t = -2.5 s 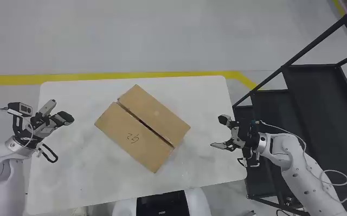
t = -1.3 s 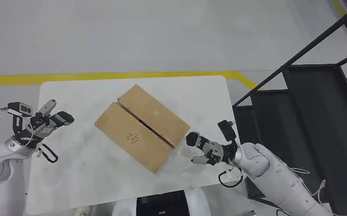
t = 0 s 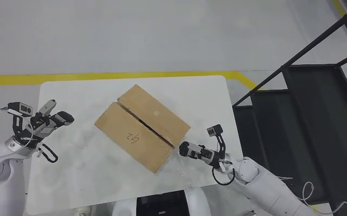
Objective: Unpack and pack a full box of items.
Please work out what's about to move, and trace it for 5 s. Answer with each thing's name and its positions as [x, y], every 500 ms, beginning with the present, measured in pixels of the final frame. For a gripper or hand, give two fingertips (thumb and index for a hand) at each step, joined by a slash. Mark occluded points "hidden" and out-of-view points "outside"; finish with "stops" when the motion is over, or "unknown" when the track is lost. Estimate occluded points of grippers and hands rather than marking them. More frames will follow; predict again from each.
robot's left gripper: [72, 113]/[51, 101] [72, 113]/[51, 101] [72, 113]/[51, 101] [72, 113]/[51, 101] [72, 113]/[51, 101] [72, 113]/[51, 101] [68, 111]/[47, 99] [59, 107]/[32, 96] [69, 114]/[41, 104] [87, 146]/[87, 132] [94, 135]/[90, 121]
robot's right gripper: [190, 145]/[180, 147] [190, 134]/[175, 137] [202, 113]/[185, 113] [199, 106]/[190, 107] [186, 113]/[184, 114] [180, 123]/[174, 113] [162, 152]/[160, 142] [148, 184]/[139, 164] [133, 206]/[131, 184] [132, 195]/[131, 175] [154, 158]/[150, 144]

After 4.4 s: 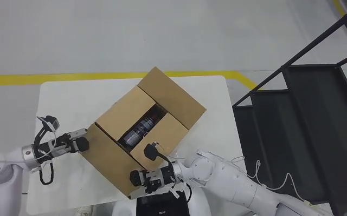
robot's left gripper: [87, 144]/[84, 130] [93, 137]/[90, 123] [96, 135]/[93, 122] [70, 121]/[49, 110] [58, 117]/[30, 109] [49, 118]/[17, 112] [56, 117]/[23, 111] [57, 118]/[23, 113] [57, 118]/[23, 113] [82, 112]/[56, 107] [90, 102]/[74, 95]
robot's right gripper: [131, 199]/[131, 179] [149, 163]/[145, 148] [163, 154]/[157, 142] [151, 136]/[150, 136] [139, 117]/[145, 127] [132, 106]/[137, 117] [118, 96]/[122, 102] [98, 92]/[109, 97] [98, 92]/[109, 97] [99, 81]/[113, 87] [99, 83]/[114, 89]

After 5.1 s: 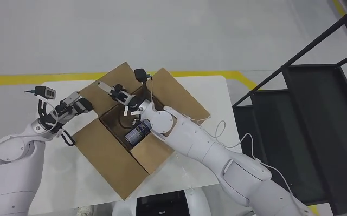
robot's left gripper: [91, 101]/[76, 93] [94, 104]/[82, 93] [103, 111]/[93, 99] [64, 88]/[36, 79] [93, 116]/[72, 109] [129, 148]/[129, 147] [140, 143]/[143, 152] [138, 142]/[143, 151] [149, 144]/[159, 154] [156, 144]/[166, 153] [159, 147]/[166, 153]
robot's right gripper: [99, 84]/[114, 89] [113, 71]/[126, 76] [139, 80]/[149, 83] [139, 94]/[148, 99] [155, 110]/[156, 112] [193, 108]/[181, 110] [201, 109]/[187, 111] [179, 108]/[171, 110] [203, 106]/[191, 108] [222, 107]/[206, 109] [222, 107]/[206, 109]

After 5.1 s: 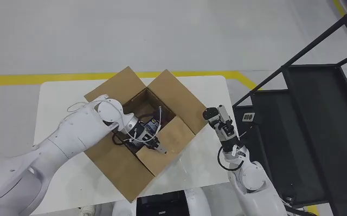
cardboard box: [149, 131] [149, 127] [146, 122] [146, 120] [146, 120] [146, 120] [146, 120] [146, 121] [145, 121] [144, 122] [142, 124]
blue spray can with red cap: [147, 131] [147, 127] [145, 122] [145, 122] [145, 122] [145, 122] [145, 122] [145, 122] [144, 122] [143, 123] [142, 126]
small metal fitting: hidden hidden [136, 116] [136, 116] hidden [136, 116] [136, 116] [136, 116] [136, 117] [134, 119] [132, 124]
robot's left gripper: [161, 149]/[166, 154] [168, 144]/[168, 144] [168, 133]/[168, 133] [169, 132]/[169, 132] [156, 115]/[164, 125] [115, 98]/[123, 105] [81, 96]/[86, 93] [82, 100]/[85, 94] [90, 97]/[91, 95] [88, 106]/[88, 106] [76, 117]/[76, 117]

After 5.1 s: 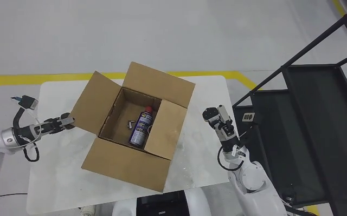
cardboard box: [142, 124] [140, 125] [137, 127] [136, 130] stops
blue spray can with red cap: [142, 126] [141, 127] [138, 130] [137, 132] stops
small metal fitting: [131, 125] [130, 126] [126, 129] [125, 133] [124, 134] [124, 134] hidden hidden hidden hidden [124, 134]
robot's left gripper: [75, 118]/[75, 118] [76, 123]/[76, 123] [71, 134]/[71, 134] [68, 143]/[68, 143] [57, 140]/[54, 140] [51, 125]/[43, 137] [108, 140]/[105, 156] [140, 136]/[149, 148] [146, 132]/[158, 138] [163, 128]/[173, 139] [185, 130]/[193, 144]

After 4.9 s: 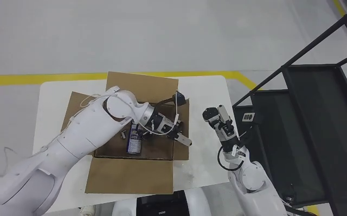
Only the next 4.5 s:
robot's left gripper: [183, 131]/[190, 145] [186, 122]/[193, 133] [186, 122]/[194, 132] [185, 111]/[192, 120] [143, 98]/[148, 107] [89, 119]/[99, 122] [87, 135]/[93, 135] [87, 133]/[86, 131] [67, 122]/[53, 128] [73, 131]/[58, 137]
robot's right gripper: [222, 107]/[206, 109] [237, 111]/[219, 113] [223, 142]/[204, 140] [206, 137]/[193, 144] [197, 137]/[189, 145] [188, 131]/[186, 138] [175, 129]/[180, 136] [177, 126]/[183, 132] [156, 119]/[168, 115] [122, 134]/[146, 124]

